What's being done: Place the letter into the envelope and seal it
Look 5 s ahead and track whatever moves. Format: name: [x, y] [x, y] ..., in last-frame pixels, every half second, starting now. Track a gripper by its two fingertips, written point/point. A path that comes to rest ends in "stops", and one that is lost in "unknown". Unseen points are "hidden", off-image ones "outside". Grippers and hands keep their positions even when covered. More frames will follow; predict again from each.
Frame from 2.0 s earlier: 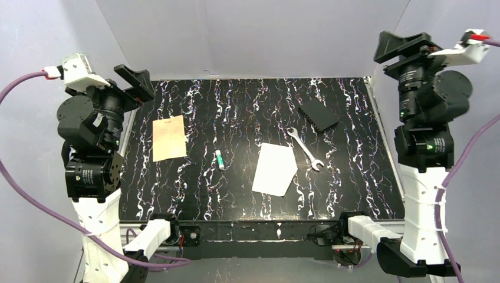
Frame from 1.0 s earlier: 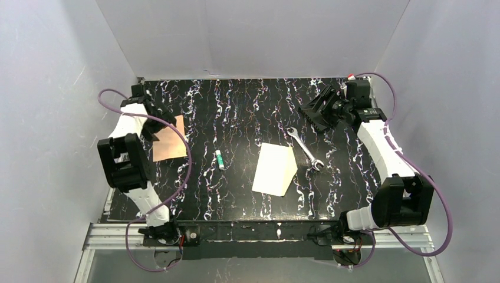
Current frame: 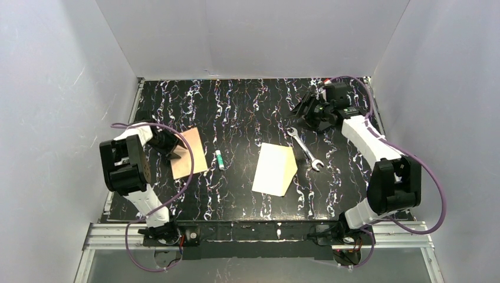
tan paper letter: [187, 153] [202, 174] [202, 181] [202, 186] [200, 187] [200, 188] [199, 186] [198, 184] [205, 169] [218, 139] [227, 121]
robot's left gripper: [180, 157]/[185, 150] [196, 177]/[202, 171] [197, 188]/[204, 182] [198, 194]/[206, 188] [188, 178]/[199, 171] [188, 180]/[198, 174] [189, 182]/[198, 177] [188, 183]/[197, 178] [186, 180]/[196, 175] [176, 146]/[189, 137] [187, 102]/[200, 95]
robot's right gripper: [286, 116]/[295, 124] [232, 148]/[241, 149] [223, 162]/[233, 161] [224, 180]/[234, 179] [227, 187]/[239, 189] [222, 196]/[232, 202] [213, 193]/[220, 199] [214, 187]/[215, 188] [215, 184]/[216, 186] [208, 169]/[208, 169] [256, 113]/[256, 113]

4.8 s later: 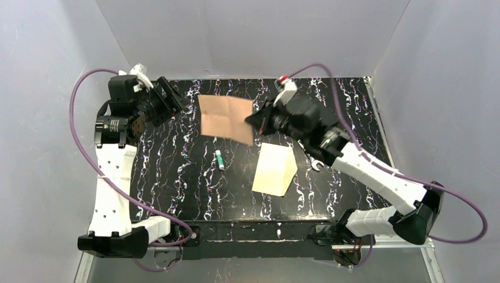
tan paper letter: [227, 119] [228, 124] [229, 130] [229, 133] [224, 127] [221, 124] [219, 125] [217, 131] [215, 137] [217, 124] [220, 98]
robot's left gripper: [176, 112]/[190, 101] [199, 109]/[211, 114] [209, 112]/[216, 123] [211, 122]/[214, 132] [211, 122]/[212, 122] [211, 116]/[211, 116] [213, 114]/[213, 115] [215, 120]/[215, 121] [214, 126]/[214, 127] [202, 103]/[211, 118] [194, 83]/[208, 95]
robot's right gripper: [245, 120]/[245, 120] [253, 123]/[253, 123] [248, 127]/[248, 127] [245, 123]/[245, 123] [243, 118]/[243, 118] [241, 98]/[256, 90] [232, 98]/[245, 92] [227, 124]/[230, 113] [217, 126]/[217, 125] [223, 112]/[223, 112] [247, 73]/[247, 73]

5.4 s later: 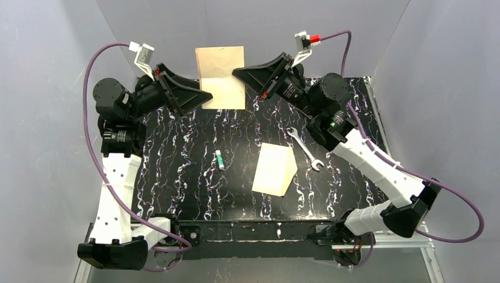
tan paper letter: [221, 78] [219, 80] [222, 91] [223, 106] [223, 105] [221, 104] [219, 103] [227, 109] [234, 117] [227, 138] [226, 123]
robot's left gripper: [205, 85]/[212, 93] [209, 87]/[209, 87] [213, 95]/[213, 95] [214, 102]/[214, 102] [214, 99]/[214, 100] [213, 97]/[213, 97] [211, 90]/[211, 91] [209, 93]/[213, 103] [206, 96]/[215, 106] [220, 130]/[220, 134] [220, 124]/[220, 124]
robot's right gripper: [234, 69]/[234, 69] [230, 69]/[230, 69] [260, 64]/[274, 68] [232, 83]/[249, 82] [228, 99]/[234, 95] [231, 94]/[232, 93] [231, 90]/[231, 90] [254, 71]/[254, 71] [236, 113]/[236, 113] [228, 126]/[228, 126] [225, 121]/[234, 114]

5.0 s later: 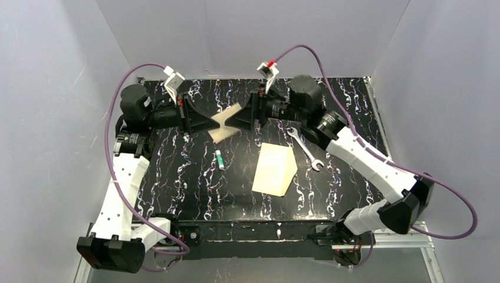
tan paper letter: [226, 123] [227, 82] [225, 76] [230, 80] [274, 127] [294, 161] [292, 169] [289, 168] stops
robot's left gripper: [220, 123]/[220, 123] [219, 86]/[219, 86] [219, 80]/[219, 80] [220, 88]/[220, 83] [215, 120]/[224, 114] [246, 155]/[254, 153] [245, 173]/[255, 172] [254, 175]/[258, 174] [255, 175]/[259, 174] [257, 175]/[262, 174] [253, 174]/[264, 171]
robot's right gripper: [225, 120]/[234, 113] [239, 81]/[242, 84] [233, 77]/[232, 81] [232, 81]/[232, 81] [286, 138]/[286, 138] [298, 164]/[298, 164] [296, 170]/[296, 170] [293, 169]/[293, 169] [291, 168]/[291, 168] [283, 169]/[283, 169] [283, 162]/[291, 165]

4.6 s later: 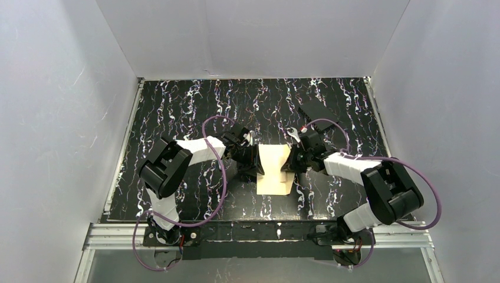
robot's left gripper: [257, 175]/[263, 174] [253, 174]/[264, 171] [258, 167]/[261, 166] [259, 166]/[261, 165] [259, 166]/[263, 164] [257, 172]/[261, 169] [261, 176]/[263, 175] [258, 174]/[264, 171] [257, 168]/[264, 164] [258, 166]/[264, 162] [240, 145]/[247, 141]
robot's right gripper: [282, 169]/[282, 169] [287, 165]/[291, 167] [286, 166]/[286, 166] [278, 161]/[287, 163] [283, 164]/[289, 166] [281, 169]/[285, 170] [277, 167]/[281, 170] [277, 158]/[285, 161] [276, 156]/[284, 159] [271, 155]/[277, 158] [266, 143]/[274, 146]

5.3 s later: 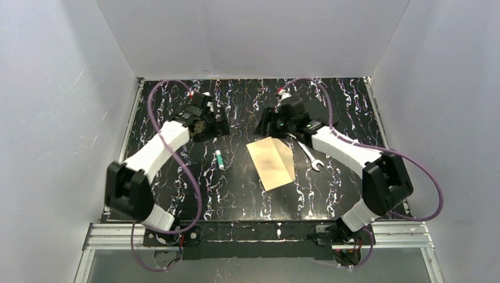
green and white glue stick: [220, 159] hidden [225, 156] [232, 142] [224, 110] [224, 111] [223, 112] [218, 120] [219, 126] stops
robot's left gripper: [207, 139]/[228, 133] [162, 150]/[186, 139] [162, 161]/[185, 149] [190, 152]/[209, 143] [222, 127]/[233, 120] [228, 122]/[233, 117] [229, 121]/[231, 121] [221, 126]/[223, 128] [222, 132]/[224, 135] [218, 130]/[220, 133] [217, 131]/[219, 135]
robot's right gripper: [254, 133]/[267, 134] [215, 165]/[229, 160] [216, 156]/[220, 155] [234, 131]/[237, 132] [222, 104]/[224, 105] [221, 102]/[222, 104] [219, 103]/[226, 110] [221, 112]/[233, 116] [219, 122]/[227, 123] [218, 123]/[223, 124] [218, 123]/[221, 124]

